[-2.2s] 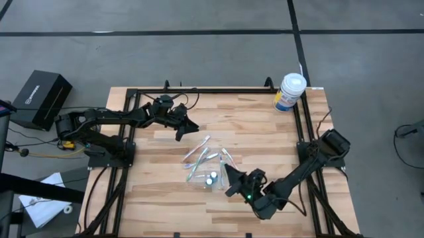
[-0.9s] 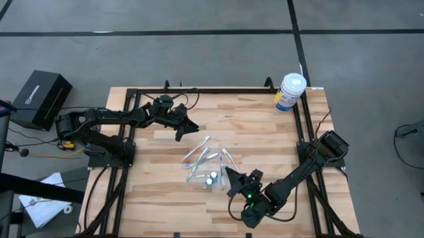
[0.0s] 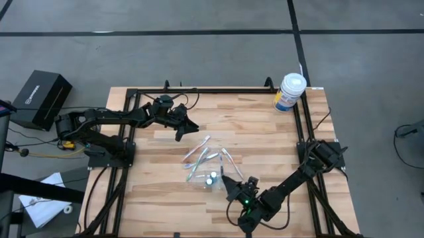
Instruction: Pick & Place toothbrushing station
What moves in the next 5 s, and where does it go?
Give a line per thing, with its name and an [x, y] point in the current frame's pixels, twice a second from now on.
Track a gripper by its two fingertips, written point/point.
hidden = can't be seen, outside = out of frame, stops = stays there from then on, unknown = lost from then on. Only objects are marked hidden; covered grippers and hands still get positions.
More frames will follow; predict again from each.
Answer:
pink toothbrush: [233, 163] [233, 163] [233, 163] [233, 163] [233, 163] [233, 163] [233, 163] [234, 163] [233, 162] [228, 133] [239, 121]
robot's left gripper: [199, 127]/[199, 130] [199, 127]/[199, 130] [202, 125]/[201, 128] [203, 108]/[202, 111] [202, 101]/[202, 103] [202, 102]/[203, 105] [202, 104]/[202, 106] [202, 106]/[203, 108] [202, 107]/[203, 109] [201, 103]/[201, 105] [199, 99]/[199, 102]
robot's right gripper: [223, 176]/[224, 176] [224, 175]/[228, 173] [236, 142]/[245, 138] [243, 117]/[252, 112] [233, 131]/[239, 125] [222, 145]/[228, 140] [224, 157]/[230, 151] [225, 155]/[228, 152] [225, 152]/[225, 152] [221, 122]/[221, 122] [244, 91]/[244, 91]

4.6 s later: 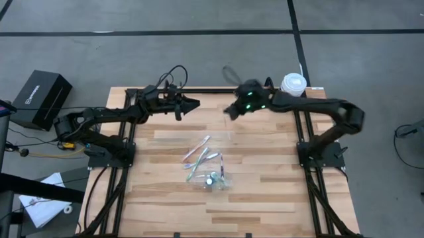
pink toothbrush: [227, 126] [242, 120] [242, 135] [238, 150] [238, 158] [237, 163] [232, 165] [223, 166] [220, 172] [219, 176] [218, 177]
robot's left gripper: [200, 101]/[200, 104] [199, 99]/[199, 102] [199, 99]/[199, 102] [199, 105]/[199, 108] [199, 108]/[198, 110] stops
robot's right gripper: [223, 112]/[223, 112] [249, 95]/[249, 95] [255, 124]/[255, 124] [238, 147]/[238, 147] [247, 146]/[247, 146] [241, 157]/[241, 157] [238, 154]/[238, 154] [223, 161]/[223, 161] [219, 170]/[219, 170] [217, 173]/[218, 172] [212, 176]/[218, 172]

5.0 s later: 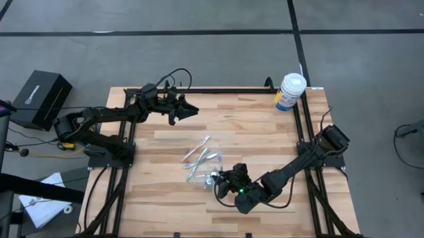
robot's left gripper: [199, 110]/[198, 113] [199, 110]/[198, 112] [199, 110]/[198, 113] [200, 100]/[199, 103] [200, 102]/[199, 104] [197, 124]/[198, 127] [198, 131]/[200, 134] [205, 132]/[208, 136] [205, 134]/[208, 139] [206, 138]/[208, 142] [207, 139]/[208, 142]
robot's right gripper: [212, 176]/[218, 172] [213, 173]/[220, 169] [224, 150]/[230, 145] [231, 112]/[237, 107] [240, 86]/[245, 81] [245, 83]/[248, 78] [240, 86]/[243, 81] [240, 82]/[243, 77] [241, 76]/[244, 71] stops

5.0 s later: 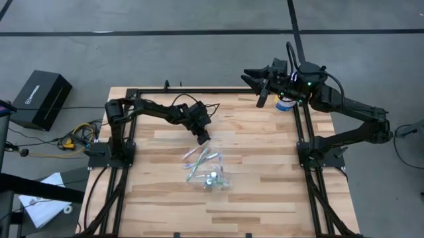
pink toothbrush: [196, 148] [198, 143] [210, 112] [197, 100] [184, 134] [190, 156] [200, 170] [207, 177] [207, 179] [206, 178] [204, 177]
robot's left gripper: [207, 139]/[208, 142] [211, 139]/[211, 139] [219, 107]/[219, 107] [194, 83]/[194, 83] [179, 121]/[179, 121] [183, 153]/[183, 153] [199, 166]/[199, 166] [205, 173]/[205, 173] [206, 178]/[206, 178] [203, 177]/[203, 178] [205, 170]/[202, 179]
robot's right gripper: [241, 76]/[243, 71] [241, 76]/[243, 71] [241, 76]/[243, 71] [240, 77]/[242, 72] [239, 83]/[240, 78] [232, 95]/[233, 90] [223, 106]/[224, 101] [223, 110]/[223, 104] [223, 119]/[223, 114] stops

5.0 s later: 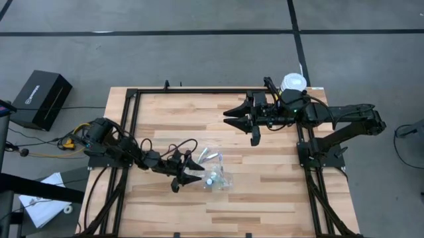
green and white toothbrush: [197, 164] [197, 164] [197, 164] [197, 164] [197, 164] [197, 164] [199, 159] [204, 145] [199, 104] [205, 141] [197, 160]
robot's left gripper: [205, 170]/[202, 179] [192, 134]/[187, 143] [189, 139]/[190, 142] [192, 145]/[195, 148] [202, 147]/[205, 151] [203, 153]/[206, 156] [204, 155]/[204, 155] [212, 137]/[212, 137] [196, 95]/[196, 95] [202, 131]/[202, 132] [193, 158]/[193, 158]
robot's right gripper: [223, 120]/[223, 115] [224, 118]/[223, 112] [224, 111]/[224, 105] [224, 100]/[224, 95] [226, 89]/[226, 84] [226, 89]/[226, 84] [226, 88]/[227, 82] [226, 88]/[227, 82] [226, 88]/[227, 82] [226, 95]/[225, 90] [224, 110]/[224, 104]

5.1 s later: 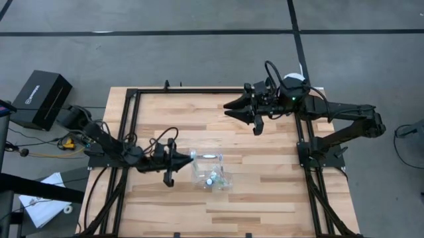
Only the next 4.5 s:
green and white toothbrush: [195, 164] [194, 166] [195, 171] [197, 174] [196, 172] stops
robot's left gripper: [193, 158]/[193, 158] [192, 158]/[192, 158] [195, 164]/[195, 164] [197, 168]/[197, 169] [196, 163]/[195, 169] [196, 167]/[195, 176] [196, 172]/[195, 180] [197, 166]/[197, 174] [192, 162]/[191, 170] [185, 147]/[185, 155]

